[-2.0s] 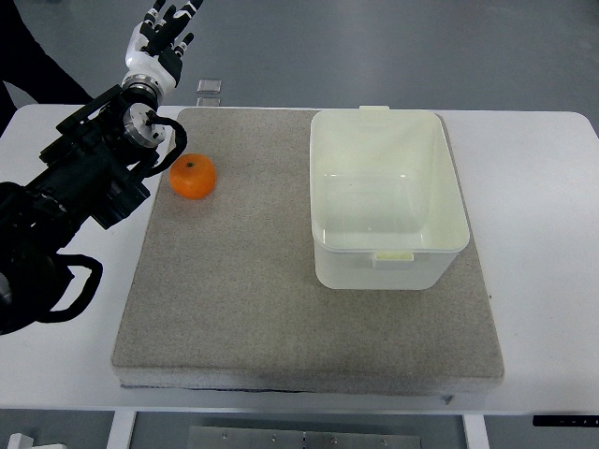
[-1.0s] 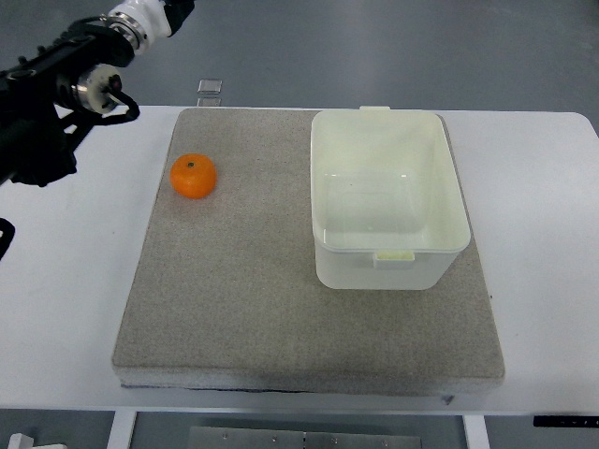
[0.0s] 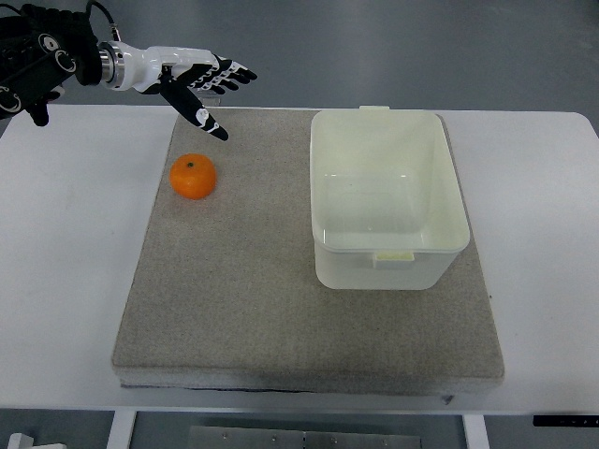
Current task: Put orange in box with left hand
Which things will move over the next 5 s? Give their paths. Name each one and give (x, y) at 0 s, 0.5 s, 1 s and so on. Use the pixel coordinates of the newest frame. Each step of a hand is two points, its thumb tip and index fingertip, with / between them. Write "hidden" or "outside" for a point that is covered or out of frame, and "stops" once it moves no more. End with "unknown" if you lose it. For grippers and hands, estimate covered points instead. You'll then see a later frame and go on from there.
orange: (193, 176) (193, 176) (193, 176) (193, 176) (193, 176) (193, 176) (186, 183) (198, 175) (211, 148) (239, 125) (294, 45)
left robot hand: (226, 138)/(256, 77) (189, 163)/(235, 112) (162, 185)/(221, 142) (173, 198)/(228, 155) (176, 207)/(231, 166) (176, 208)/(230, 170) (177, 211)/(214, 188) (193, 202)/(222, 182) (208, 177)/(237, 154) (241, 155)/(268, 129) (303, 80)/(328, 42)

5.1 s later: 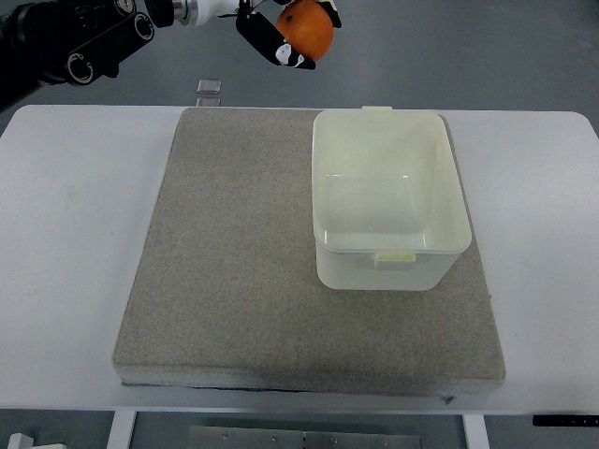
orange: (304, 30) (364, 80) (370, 118) (373, 138) (376, 136) (343, 180) (340, 184) stops
left robot hand: (314, 66)/(339, 26) (368, 117)/(399, 79) (372, 152)/(404, 120) (373, 172)/(406, 142) (377, 169)/(419, 131) (378, 174)/(432, 122) (378, 75)/(404, 2) outside outside outside (183, 1)/(148, 0)

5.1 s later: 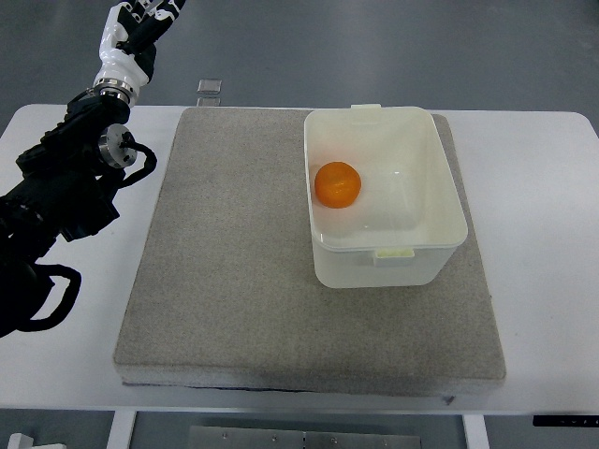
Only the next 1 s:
left robot hand: (183, 1)/(148, 0) (172, 2)/(143, 0) (164, 1)/(138, 0)

